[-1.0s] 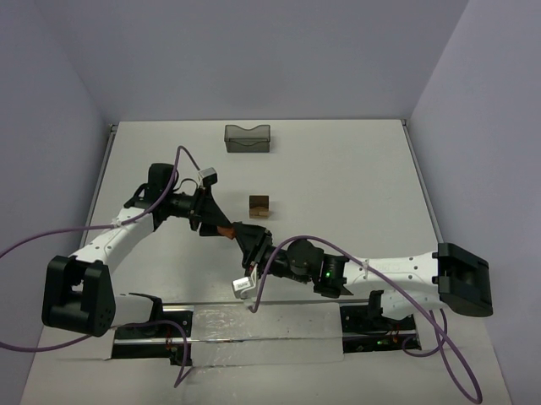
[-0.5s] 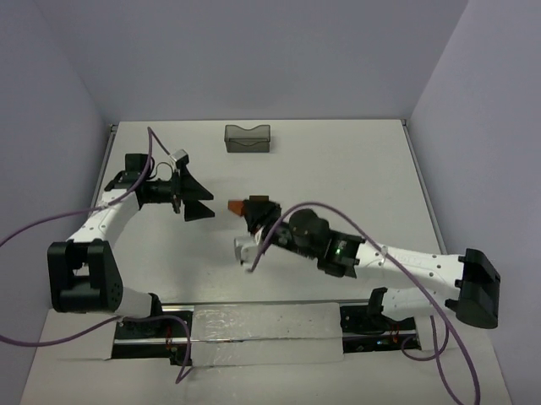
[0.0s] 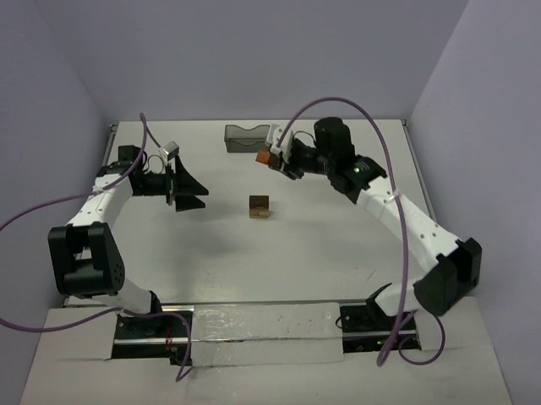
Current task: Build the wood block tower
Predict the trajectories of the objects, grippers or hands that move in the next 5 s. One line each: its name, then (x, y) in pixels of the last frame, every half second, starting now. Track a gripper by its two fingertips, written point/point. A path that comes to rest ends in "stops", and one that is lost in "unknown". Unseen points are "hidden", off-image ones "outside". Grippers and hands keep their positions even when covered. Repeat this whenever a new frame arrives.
orange triangular wood block: (265, 158) (264, 177) (264, 187) (264, 194) (261, 198) stops
robot's left gripper: (205, 204)/(208, 192) (187, 176)/(202, 176) (188, 181)/(203, 182) stops
robot's right gripper: (269, 165)/(273, 153) (267, 181)/(270, 172) (268, 193)/(268, 183) (268, 200)/(268, 190) (265, 204)/(264, 194) stops

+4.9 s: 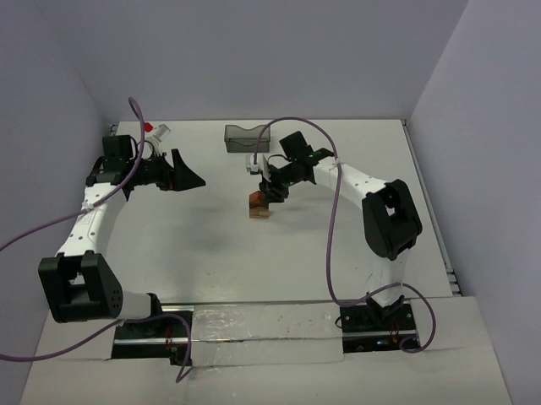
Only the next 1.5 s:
robot's left gripper: (192, 180)/(205, 181) (192, 180)/(205, 181) (185, 179)/(202, 179) (164, 167)/(188, 171)
robot's right gripper: (261, 203)/(260, 194) (261, 208)/(260, 189) (256, 195)/(259, 169) (325, 145)/(350, 134)

